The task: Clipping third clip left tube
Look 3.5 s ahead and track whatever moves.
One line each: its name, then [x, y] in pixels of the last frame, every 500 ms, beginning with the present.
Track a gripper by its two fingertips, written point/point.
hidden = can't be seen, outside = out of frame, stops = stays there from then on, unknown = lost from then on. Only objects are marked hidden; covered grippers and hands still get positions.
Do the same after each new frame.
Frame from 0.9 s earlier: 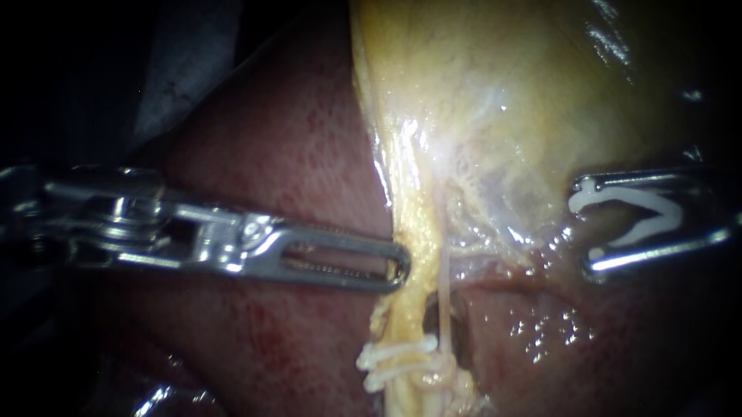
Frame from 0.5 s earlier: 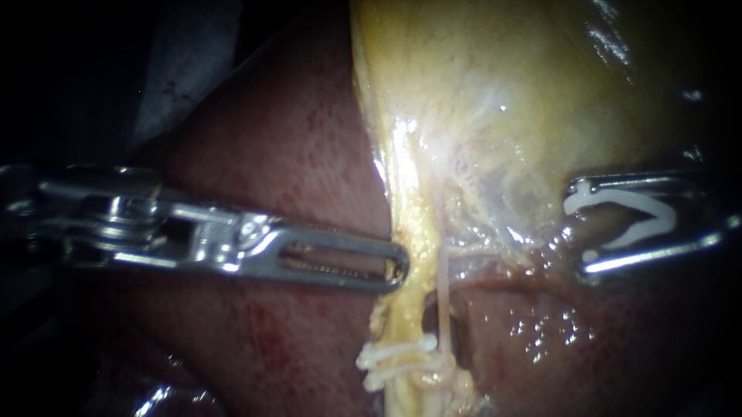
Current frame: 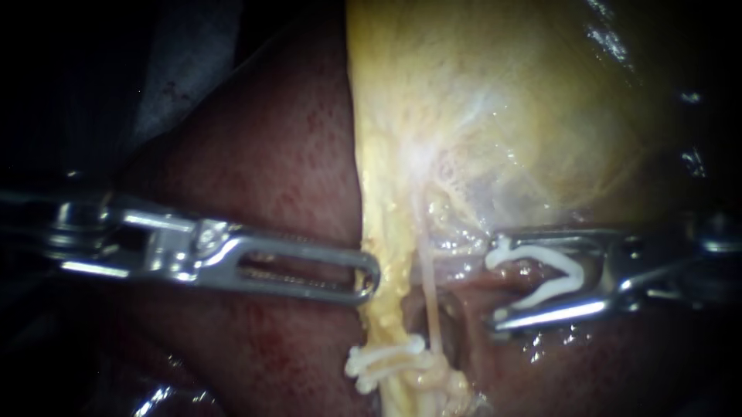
white surgical clip: [536, 277] [480, 316] [427, 333] [382, 346] [361, 351] [363, 339] [365, 330] [364, 321]
yellow tissue tube: [390, 297] [372, 299] [374, 299] [375, 299] [376, 299] [379, 298] stops
left gripper: [379, 277]/[373, 284] [358, 285]/[352, 290] [361, 286]/[355, 290] [363, 288]/[356, 291] stops
right gripper: [488, 241]/[492, 329] [441, 281]/[432, 365] [389, 300]/[379, 384] [346, 316]/[338, 396] [325, 328]/[316, 398] [323, 315]/[315, 380] [323, 316]/[315, 360] [321, 317]/[317, 335]

